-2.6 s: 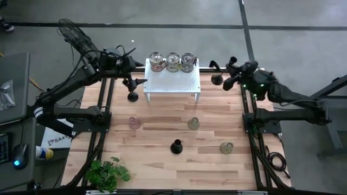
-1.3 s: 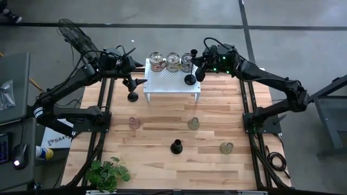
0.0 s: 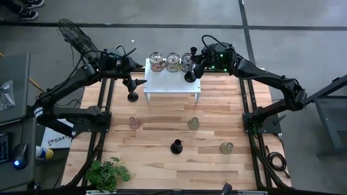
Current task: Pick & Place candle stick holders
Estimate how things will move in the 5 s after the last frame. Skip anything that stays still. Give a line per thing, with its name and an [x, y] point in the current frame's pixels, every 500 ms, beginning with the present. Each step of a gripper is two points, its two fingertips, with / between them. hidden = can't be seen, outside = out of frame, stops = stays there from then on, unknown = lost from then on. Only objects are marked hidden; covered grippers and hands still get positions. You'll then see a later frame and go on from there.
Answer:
robot's left gripper: [143, 67]/[146, 81] [143, 67]/[146, 81] [143, 67]/[146, 81] [143, 67]/[146, 81] [143, 67]/[146, 81] [142, 66]/[146, 80] [134, 71]/[140, 83] [124, 75]/[131, 86] [112, 83]/[122, 91] [117, 85]/[127, 92] [120, 86]/[131, 92]
robot's right gripper: [191, 58]/[191, 58] [192, 57]/[192, 57] [192, 57]/[192, 57] [193, 56]/[193, 56] [192, 58]/[193, 57] [196, 61]/[199, 56] [206, 67]/[210, 61] [210, 73]/[215, 67] [213, 77]/[217, 72] stops

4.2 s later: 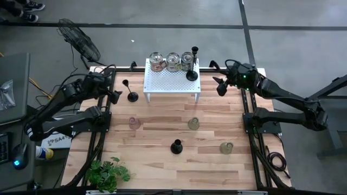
medium black candlestick holder: [130, 92] [130, 92] [130, 92] [130, 92] [130, 92] [130, 91] [130, 91] [131, 92] [125, 82] [123, 73] [134, 69]
robot's left gripper: [112, 84]/[122, 92] [120, 86]/[130, 92] [122, 86]/[132, 92] [123, 84]/[133, 89] [125, 85]/[131, 87] [126, 85]/[130, 87] [128, 86]/[130, 87] [130, 87]/[130, 87] [125, 79]/[125, 79] [122, 68]/[123, 68] [136, 62]/[136, 63]

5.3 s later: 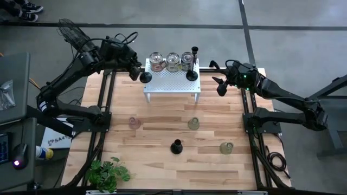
medium black candlestick holder: [139, 69] [150, 70] [159, 69] [165, 68] [166, 69] [168, 69] [169, 68] [170, 68] stops
robot's left gripper: [141, 64]/[141, 64] [150, 64]/[150, 64] [157, 65]/[157, 65] [167, 63]/[167, 63] [172, 66]/[173, 66] [172, 66]/[172, 66] [172, 65]/[172, 65] [172, 65]/[173, 65] [172, 63]/[173, 64] [172, 63]/[173, 64] [170, 60]/[174, 65]

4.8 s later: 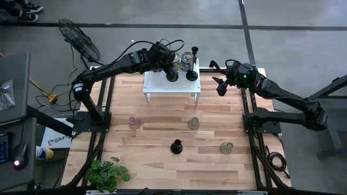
robot's left gripper: [171, 61]/[173, 64] [169, 58]/[174, 64] [159, 58]/[164, 65] [153, 74]/[156, 80] [155, 95]/[155, 103] [161, 115]/[158, 123] [165, 132]/[161, 139] [176, 139]/[172, 146] [178, 143]/[173, 150] [180, 140]/[176, 148] [180, 142]/[177, 147]
robot's right gripper: [212, 77]/[216, 71] [213, 78]/[217, 72] [214, 78]/[218, 72] [217, 74]/[222, 69] [221, 82]/[224, 77] [221, 87]/[224, 81] [220, 88]/[223, 83] stops

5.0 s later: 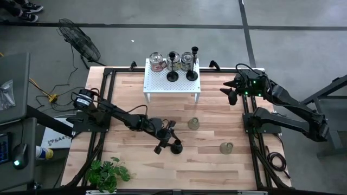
short black candlestick holder: [177, 147] [177, 147] [177, 147] [176, 138] [169, 112] [160, 82] [156, 76] [155, 72] [155, 70] stops
robot's left gripper: [180, 142]/[177, 147] [181, 143]/[178, 148] [179, 146]/[179, 146] [180, 139]/[180, 139] [172, 110]/[172, 110] [159, 75]/[159, 75] [157, 72]/[158, 72] [155, 68]/[155, 68] [156, 66]/[156, 66] stops

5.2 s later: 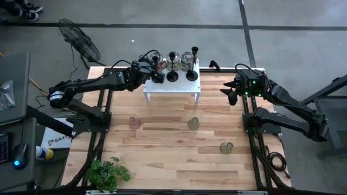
robot's left gripper: [157, 64]/[157, 64] [157, 64]/[157, 64] [155, 65]/[158, 66] [151, 63]/[156, 66] [143, 73]/[149, 79] [141, 79]/[147, 85] [141, 80]/[147, 86] [140, 81]/[146, 87] [141, 82]/[146, 88] stops
robot's right gripper: [220, 90]/[223, 85] [220, 90]/[223, 85] [220, 90]/[223, 85] [220, 90]/[223, 85] [223, 94]/[226, 89] [222, 100]/[224, 96] [221, 119]/[222, 115] [223, 140]/[225, 136] [235, 153]/[238, 150] [242, 158]/[247, 155] [241, 159]/[245, 154]

